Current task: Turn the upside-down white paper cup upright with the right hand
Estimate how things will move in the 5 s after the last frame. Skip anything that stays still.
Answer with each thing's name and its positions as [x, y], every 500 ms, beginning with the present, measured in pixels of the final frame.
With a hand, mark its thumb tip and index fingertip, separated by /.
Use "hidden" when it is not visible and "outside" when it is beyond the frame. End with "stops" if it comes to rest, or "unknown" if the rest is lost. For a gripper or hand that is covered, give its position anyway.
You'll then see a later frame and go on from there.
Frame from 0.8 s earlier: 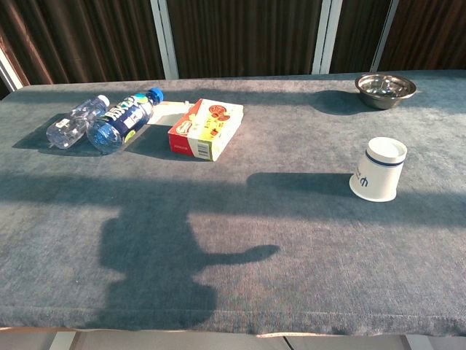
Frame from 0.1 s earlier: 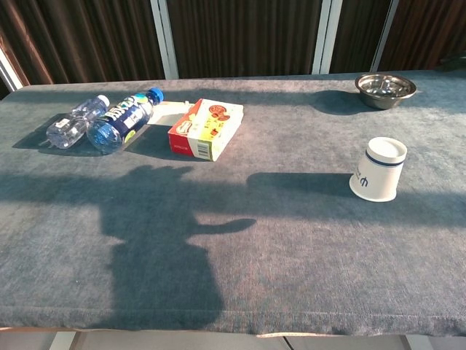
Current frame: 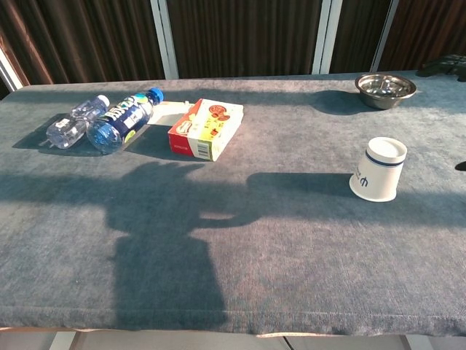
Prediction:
white paper cup: [378, 171] [378, 171] [376, 168] [374, 161] [361, 157] [360, 191] [358, 197] [355, 198] [352, 193] [352, 193] [357, 195]
right robot hand: [456, 168]/[417, 74] [412, 176]/[378, 105] [385, 178]/[361, 133] [377, 171]/[359, 137] [368, 165]/[350, 129] [378, 194]/[348, 165] [393, 212]/[345, 163] [390, 219]/[337, 161] [364, 210]/[333, 171] [365, 211]/[331, 168] [369, 215]/[327, 167]

